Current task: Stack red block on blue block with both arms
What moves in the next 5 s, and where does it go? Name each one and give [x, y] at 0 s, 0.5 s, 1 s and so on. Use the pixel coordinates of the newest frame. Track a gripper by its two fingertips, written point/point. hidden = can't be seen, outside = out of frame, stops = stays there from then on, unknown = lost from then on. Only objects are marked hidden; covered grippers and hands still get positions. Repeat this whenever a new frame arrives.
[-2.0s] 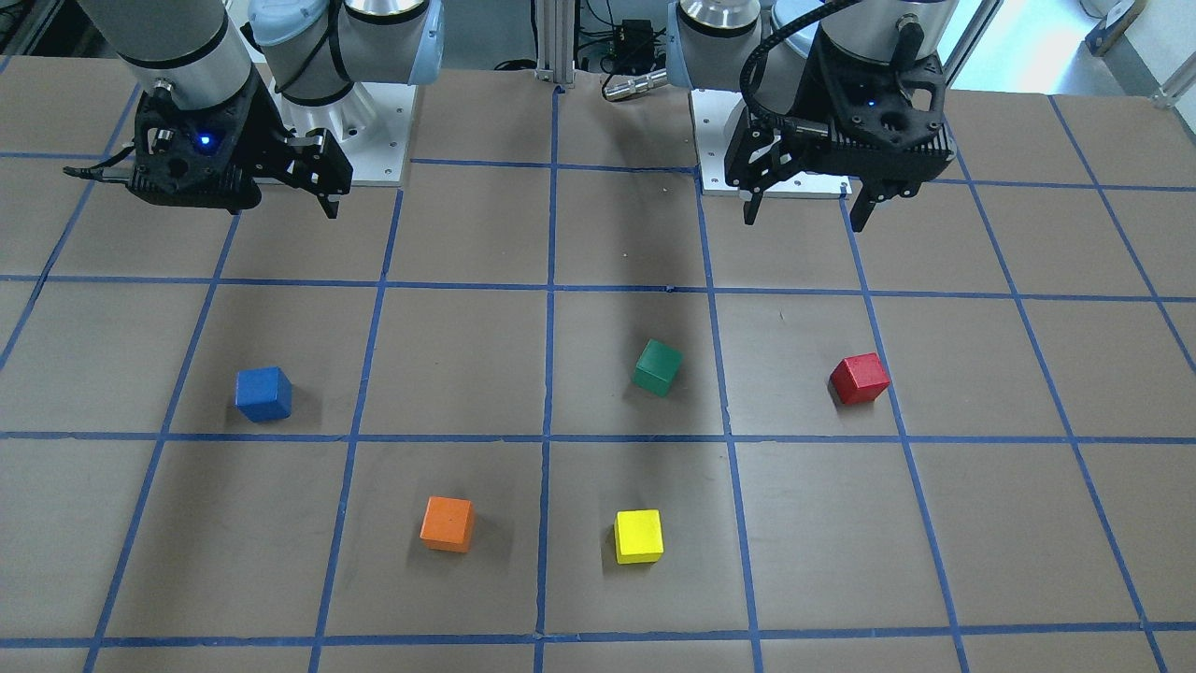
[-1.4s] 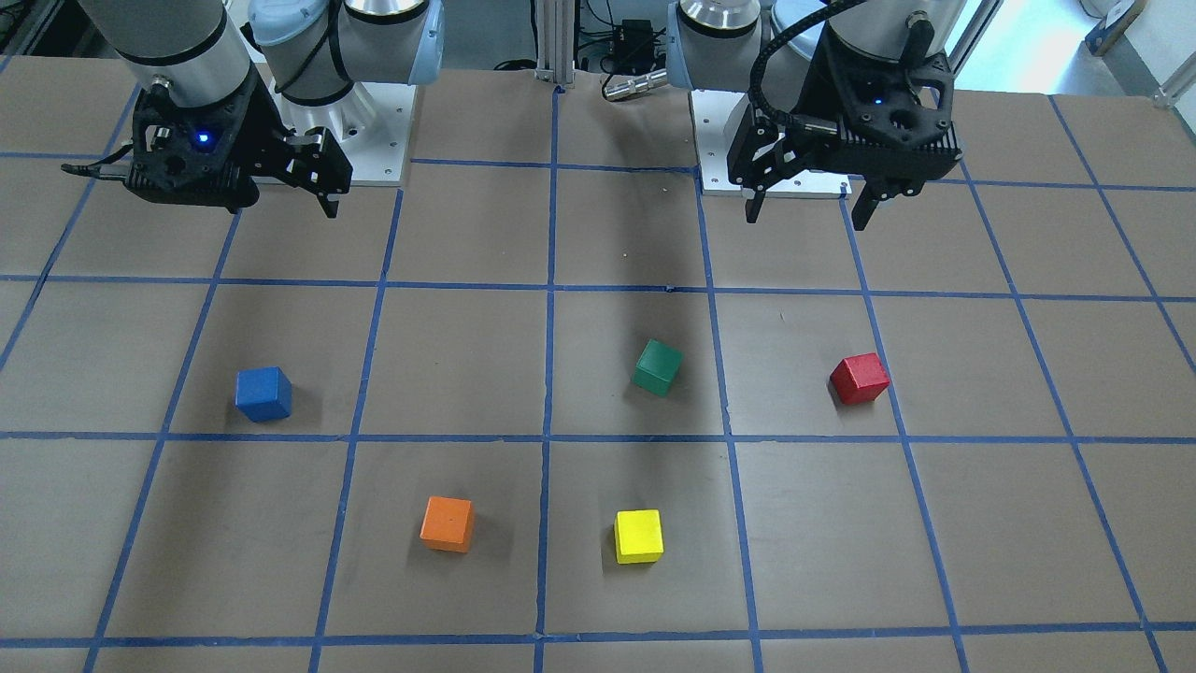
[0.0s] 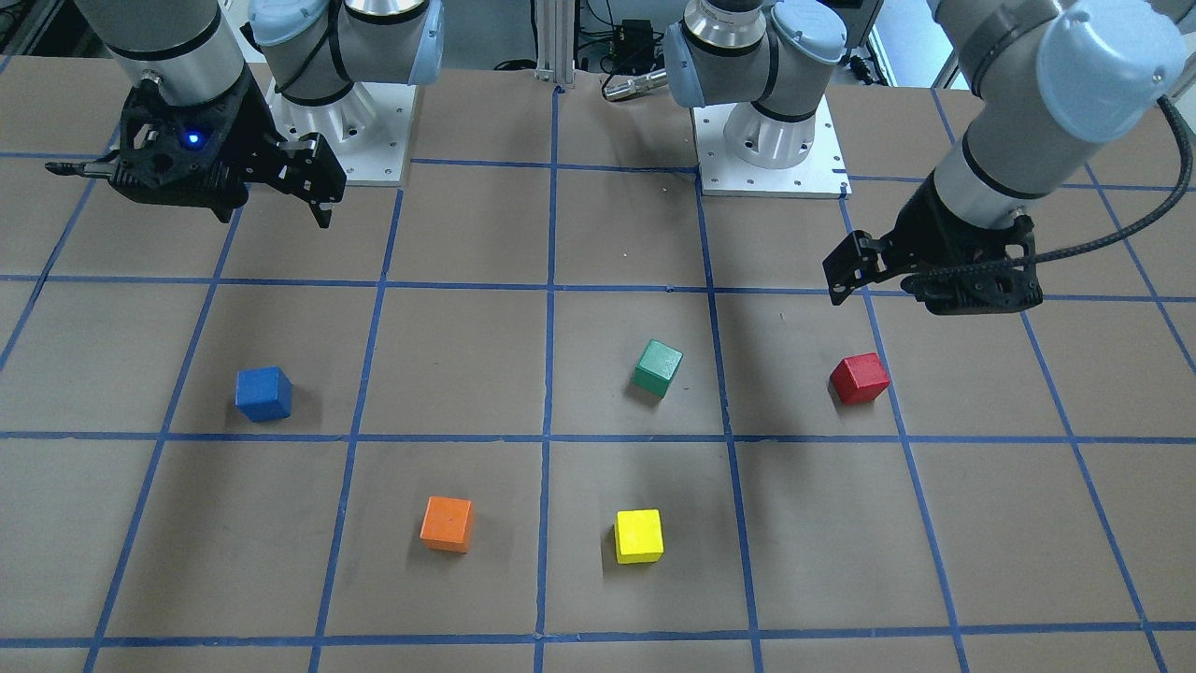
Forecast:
red block: [860, 378] [860, 378] [860, 378] [860, 378] [859, 380] [853, 382] [814, 387] [776, 392] [705, 396] [589, 399] [556, 413]
robot's left gripper: [910, 293]/[834, 297] [908, 346]/[843, 350] [886, 370]/[825, 373] [883, 379]/[826, 382] [888, 379]/[831, 383] [889, 377]/[831, 382] [875, 380]/[838, 383] [853, 391]/[814, 390] [701, 381]/[658, 378] [594, 392]/[553, 389] [572, 422]/[531, 419]

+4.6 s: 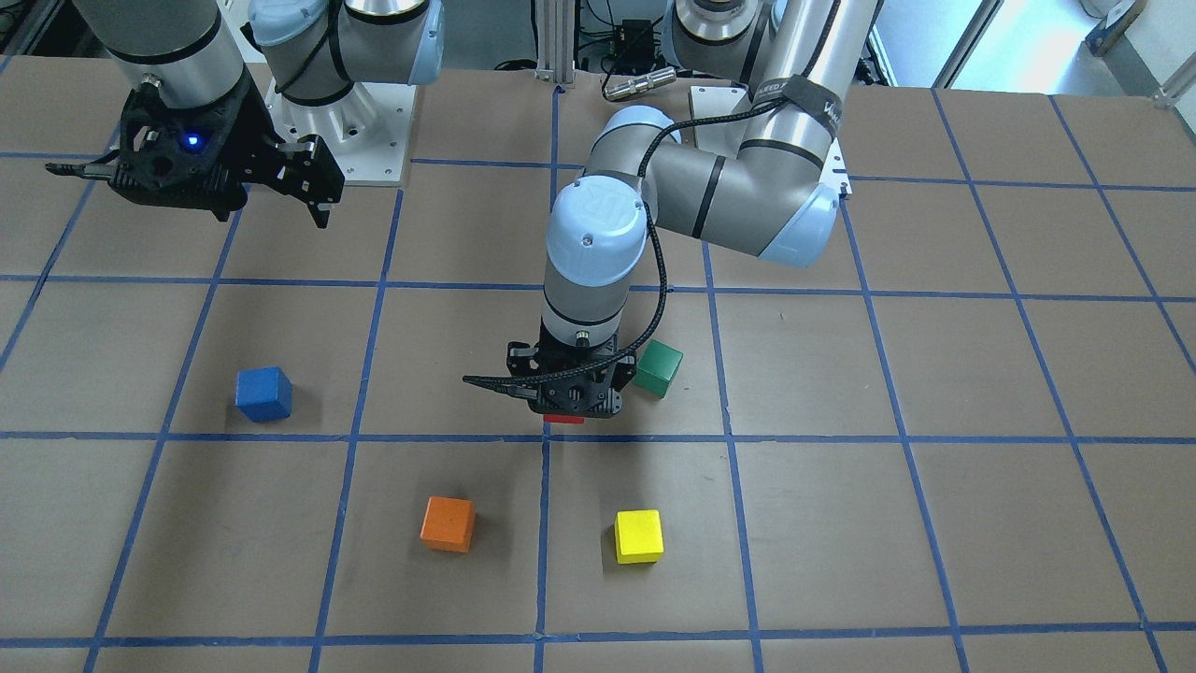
red block: [564, 400] [554, 417] [543, 434] [538, 441] stops
robot's left gripper: [586, 398]/[545, 396] [570, 427]/[530, 424] [569, 433]/[519, 428] [621, 413]/[543, 408] [744, 344]/[657, 337] [848, 247]/[753, 239] [852, 252]/[757, 242] stops
robot's right gripper: [322, 222]/[232, 216] [321, 222]/[232, 216] [322, 227]/[232, 221] [327, 236]/[238, 230] [346, 281]/[263, 278] [406, 318]/[328, 323] [476, 374]/[399, 389] [525, 403]/[453, 422] [551, 415]/[483, 437] [572, 416]/[508, 439] [576, 426]/[515, 449]

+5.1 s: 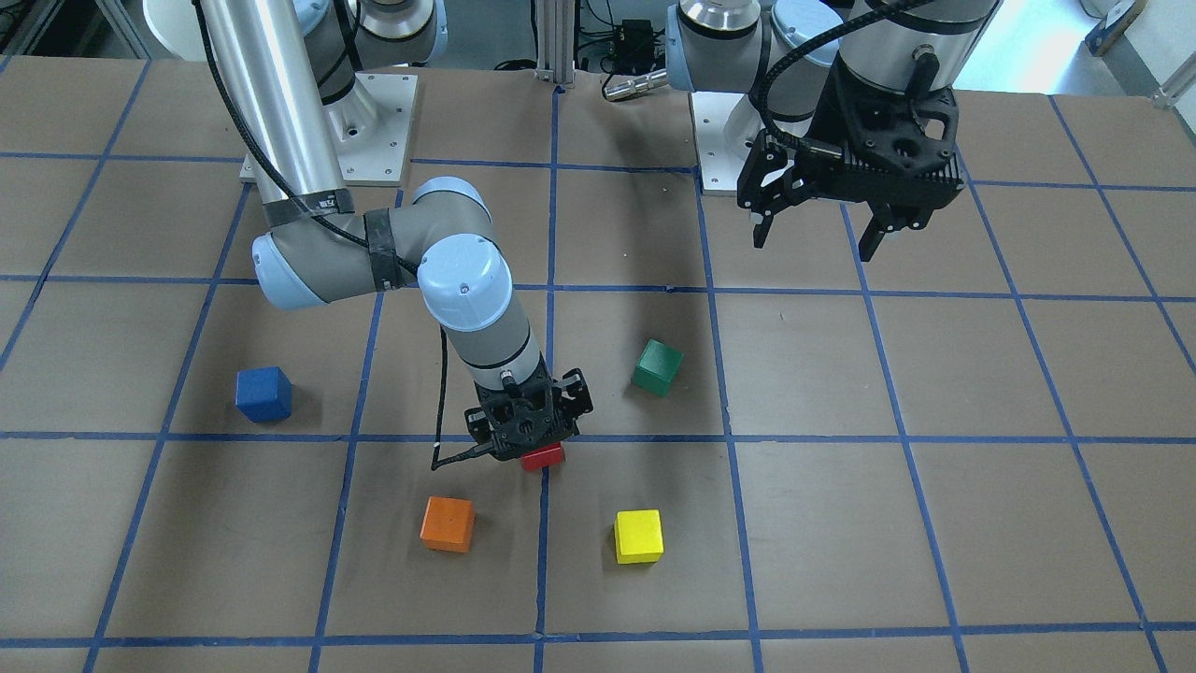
red block: [540, 445] [518, 431] [488, 414] [383, 364] [306, 343] [258, 354] [248, 357] [246, 359] stops
robot's right gripper: [575, 428]/[517, 450] [564, 433]/[526, 448] [510, 409]/[469, 419] [402, 350]/[358, 354] [330, 346]/[284, 350] [282, 356]/[236, 361] [259, 354]/[215, 359] [265, 356]/[221, 363] [272, 360]/[229, 368] stops

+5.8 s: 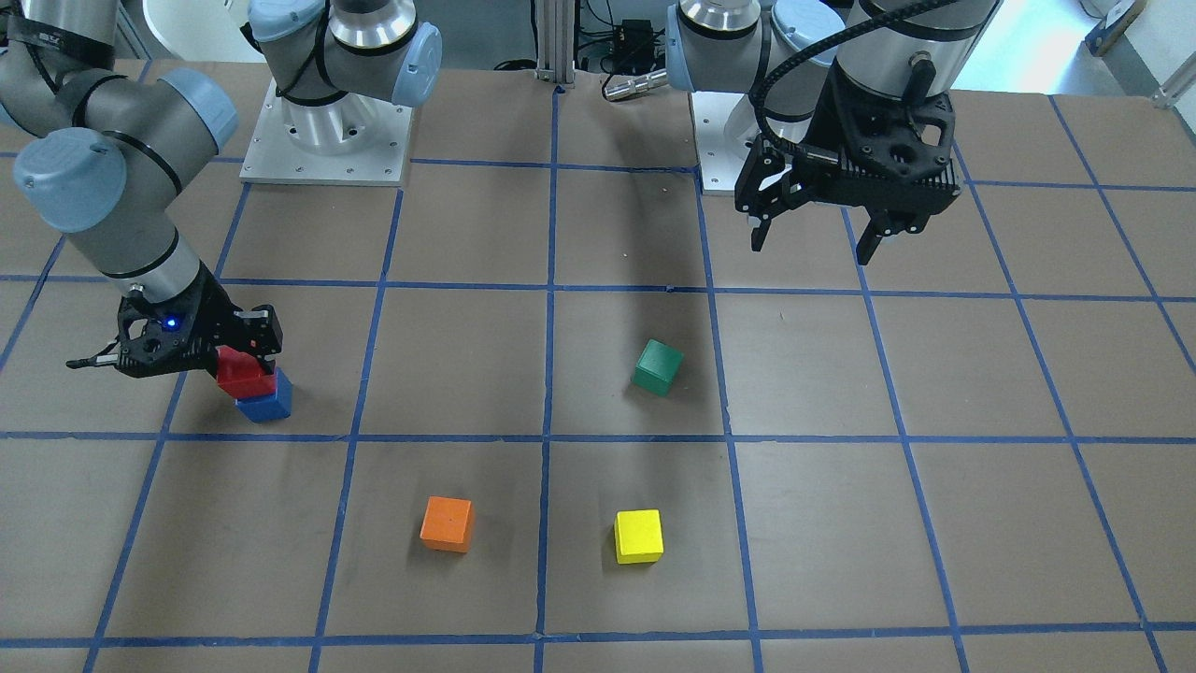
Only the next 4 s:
robot's right gripper: [271, 371]/[228, 378] [271, 371]/[228, 378] [277, 368]/[218, 378] [268, 356]/[194, 366] [266, 312]/[190, 313] [315, 250]/[230, 249] [360, 195]/[271, 196] [359, 174]/[273, 174] [337, 170]/[250, 167]

